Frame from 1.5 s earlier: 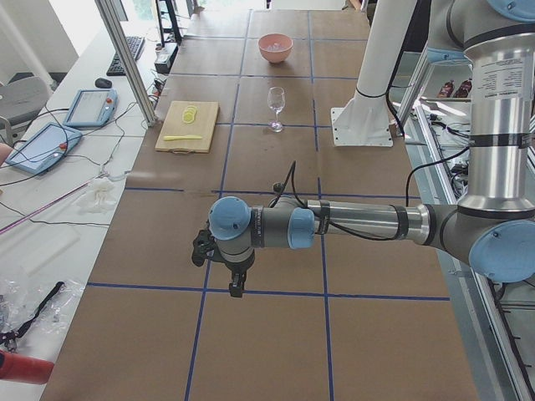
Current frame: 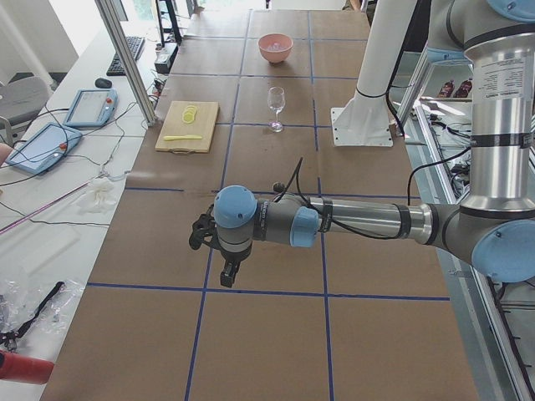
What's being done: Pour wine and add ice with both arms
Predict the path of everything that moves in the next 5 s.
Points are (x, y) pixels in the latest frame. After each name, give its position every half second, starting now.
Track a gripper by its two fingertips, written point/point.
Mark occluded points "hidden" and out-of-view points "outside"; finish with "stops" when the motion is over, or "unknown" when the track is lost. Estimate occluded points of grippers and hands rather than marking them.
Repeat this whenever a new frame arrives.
robot's left gripper: (231, 280)/(242, 251) (232, 280)/(243, 252) (225, 269)/(239, 242) (218, 252)/(234, 227) (223, 223)/(236, 201) (245, 225)/(254, 204) (265, 234)/(270, 213) (277, 230)/(282, 210) (282, 224)/(288, 206) (286, 215)/(292, 197) (284, 205)/(290, 188)

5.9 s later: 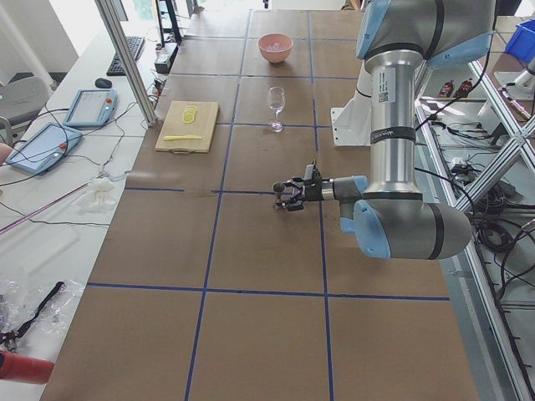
steel jigger: (278, 195) (278, 195) (278, 195) (278, 195) (278, 195) (278, 195) (277, 188) (278, 170) (279, 152) (279, 136) (278, 130)
robot's left gripper: (277, 203)/(281, 186) (275, 204)/(279, 188) (275, 204)/(278, 190) (274, 205)/(278, 192) (274, 205)/(277, 193) (274, 200)/(275, 195) (274, 196)/(275, 192) (276, 178)/(277, 174) (276, 155)/(278, 152) (275, 141)/(277, 137) (275, 134)/(277, 131)

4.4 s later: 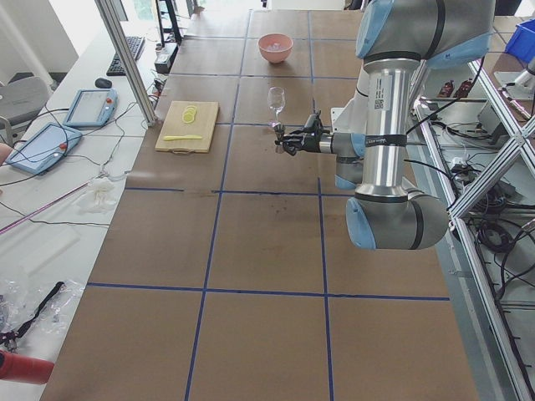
steel jigger: (279, 138) (279, 132) (278, 123) (277, 113) (275, 102) (274, 98) (273, 97) stops
robot's left gripper: (275, 142)/(277, 139) (275, 136)/(277, 133) (272, 123)/(274, 121) (269, 109)/(272, 108) (271, 103)/(273, 102) (270, 100)/(273, 101) (270, 96)/(272, 98) (268, 97)/(271, 100) (270, 101)/(273, 104) (269, 99)/(272, 102) (267, 98)/(270, 101)

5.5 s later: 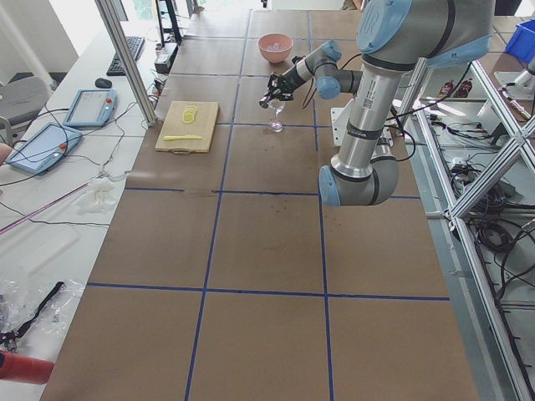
steel jigger: (269, 94) (268, 93) (268, 91) (267, 94) (266, 115) (264, 143) (263, 171) (265, 179) (267, 185) (269, 191) (271, 191)
robot's left gripper: (265, 97)/(268, 101) (264, 96)/(267, 100) (264, 93)/(267, 96) (263, 97)/(266, 99) (264, 110)/(267, 110) (266, 137)/(269, 135) (261, 178)/(263, 174) (260, 191)/(261, 186) (265, 196)/(266, 192) stops

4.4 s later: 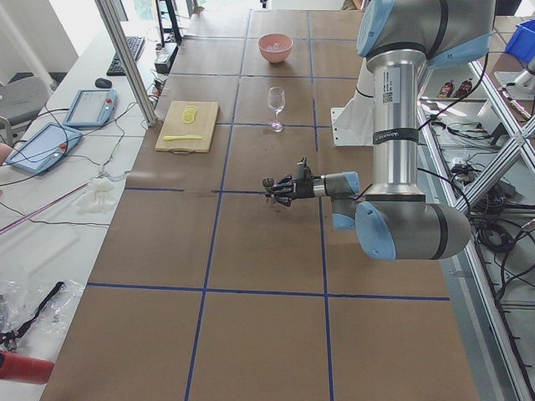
robot's left gripper: (266, 195)/(266, 191) (269, 195)/(269, 191) (270, 196)/(271, 192) (270, 197)/(271, 193) (271, 202)/(274, 189) (274, 202)/(278, 188) (280, 206)/(287, 192) (286, 215)/(298, 203) (281, 228)/(298, 216) (280, 237)/(297, 225) (279, 237)/(296, 224)
robot's right gripper: (265, 10)/(263, 5) (265, 10)/(263, 5) (265, 10)/(263, 5) (265, 10)/(263, 5) (265, 10)/(263, 5) (265, 10)/(263, 5) (265, 10)/(263, 4) (265, 12)/(263, 7) (269, 26)/(268, 21) (275, 42)/(274, 36) (277, 48)/(276, 42)

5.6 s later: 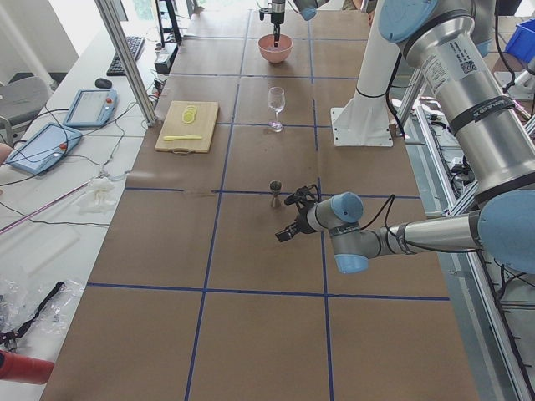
clear ice cube: (276, 47) (270, 43) (265, 41) (267, 55) (269, 69) (271, 83) (273, 94) (276, 106) stops
robot's left gripper: (278, 236)/(295, 223) (278, 234)/(296, 221) (272, 244)/(290, 228) (241, 259)/(261, 243) (242, 265)/(260, 245) (244, 262)/(261, 243) (244, 260)/(261, 240) (243, 259)/(261, 240) (242, 257)/(259, 237) (240, 258)/(257, 238) (237, 261)/(252, 239)
robot's right gripper: (277, 49)/(277, 47) (276, 47)/(276, 45) (265, 41)/(265, 40) (258, 49)/(259, 49) (262, 67)/(263, 67) (272, 82)/(273, 82) (277, 86)/(278, 86) (276, 86)/(279, 85) (270, 74)/(275, 73) (266, 54)/(269, 49) (270, 35)/(269, 28)

